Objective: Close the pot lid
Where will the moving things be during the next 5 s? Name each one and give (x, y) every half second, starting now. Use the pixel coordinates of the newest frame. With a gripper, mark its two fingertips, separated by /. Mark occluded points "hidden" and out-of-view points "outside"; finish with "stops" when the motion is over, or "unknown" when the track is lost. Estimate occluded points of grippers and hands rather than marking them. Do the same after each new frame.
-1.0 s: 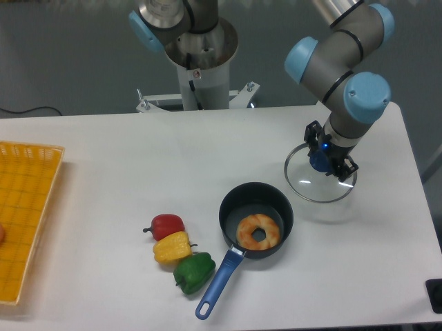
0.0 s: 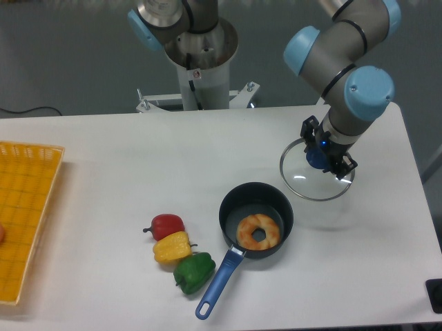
glass pot lid with blue knob: (317, 169) (300, 176) (286, 184) (278, 190) (271, 196) (264, 203) (259, 210) (256, 216) stops
gripper: (327, 171)/(309, 151) (313, 177)/(295, 157) (294, 185)/(276, 166) (288, 191)/(269, 172) (280, 198)/(261, 179) (274, 204)/(255, 185) (269, 210)/(249, 192) (267, 215)/(246, 197) stops

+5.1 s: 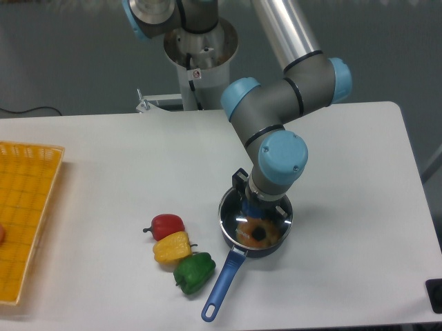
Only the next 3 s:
gripper: (265, 217)/(245, 199) (267, 219)/(245, 200) (269, 220)/(244, 198) (270, 214)/(241, 189) (274, 202)/(244, 177) (314, 177)/(286, 150) (352, 153)/(325, 125)

